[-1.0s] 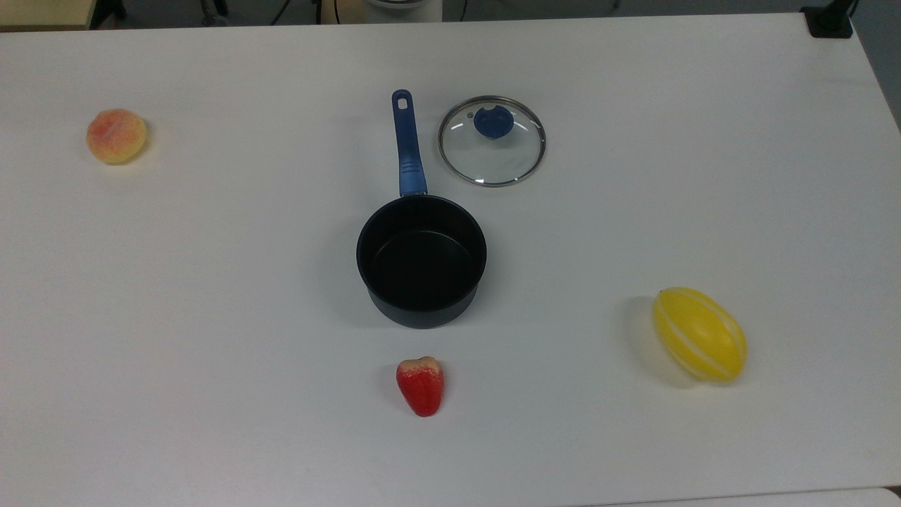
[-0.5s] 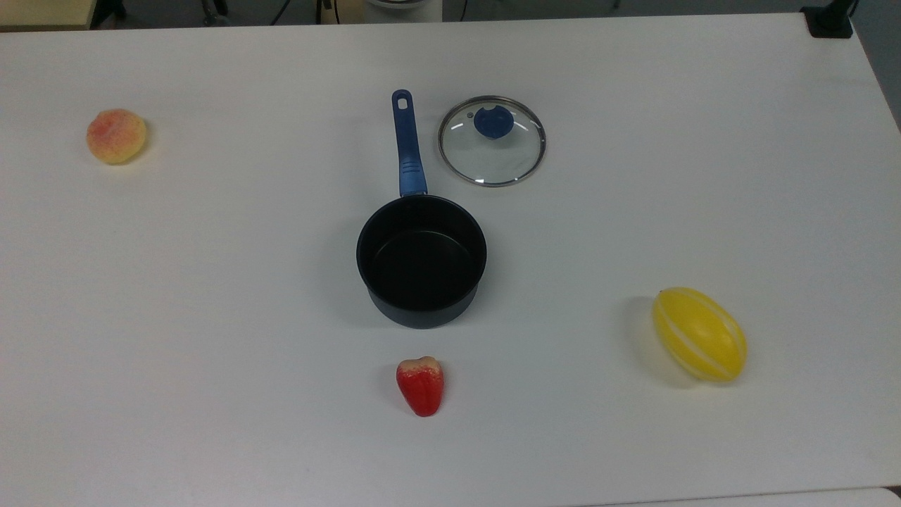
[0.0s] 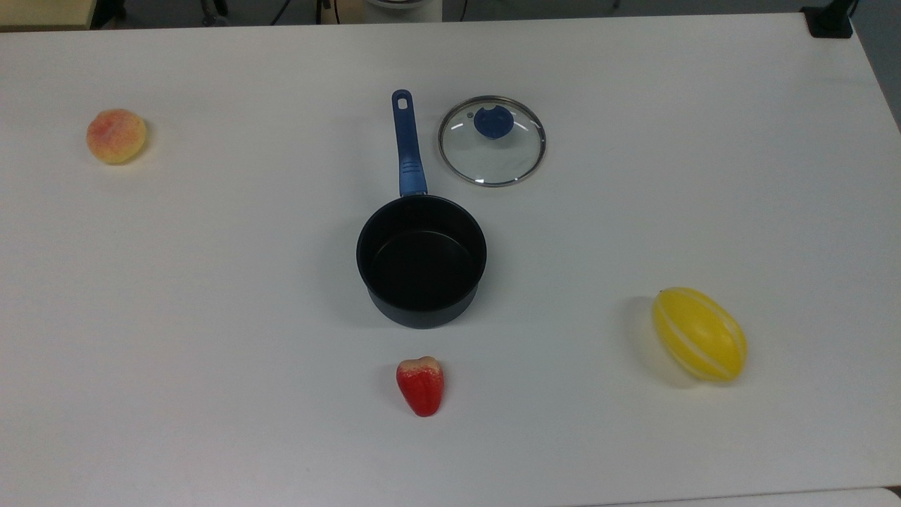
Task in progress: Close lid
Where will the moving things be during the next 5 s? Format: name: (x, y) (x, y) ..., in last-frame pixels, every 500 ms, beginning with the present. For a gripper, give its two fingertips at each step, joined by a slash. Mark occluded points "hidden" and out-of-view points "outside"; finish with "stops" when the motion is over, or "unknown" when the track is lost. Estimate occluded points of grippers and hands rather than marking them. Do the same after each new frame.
glass lid with blue knob: (491, 141) (491, 141) (491, 141) (491, 141) (491, 141) (491, 141) (491, 141) (488, 141) (495, 136) (516, 112) (523, 91)
gripper: (331, 5)/outside outside outside (479, 52)/(540, 47) (476, 92)/(533, 87) (471, 107)/(528, 102) (466, 122)/(522, 119) (470, 129)/(508, 126) (480, 125)/(517, 122) (498, 99)/(537, 96) (512, 65)/(559, 62)

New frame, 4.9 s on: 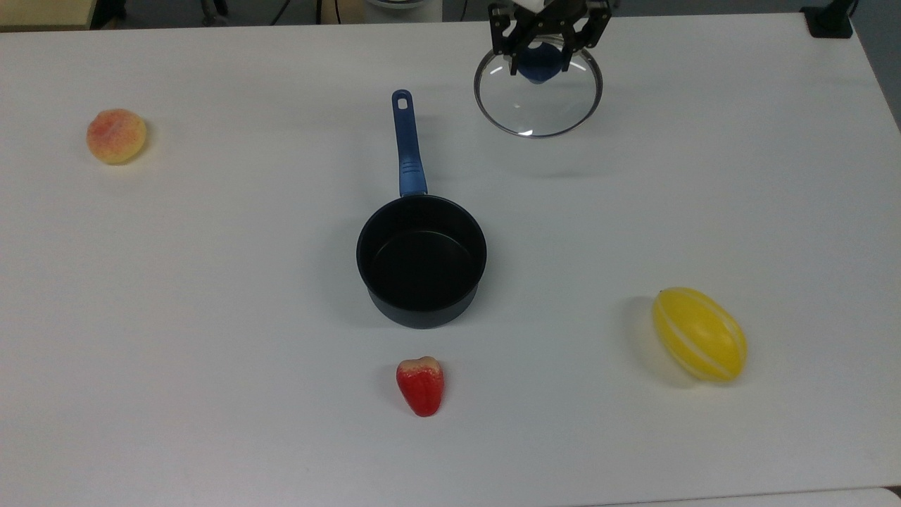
glass lid with blue knob: (538, 85) (488, 107) (442, 151) (422, 203) (422, 230) (424, 245) stops
gripper: (515, 70)/(560, 67) (472, 70)/(523, 70) (406, 119)/(459, 123) (389, 188)/(439, 190) (394, 212)/(442, 210) (397, 230)/(444, 227) (400, 237)/(446, 234) (401, 238)/(448, 235) (392, 236)/(456, 232) (375, 195)/(450, 194) (354, 52)/(435, 59)

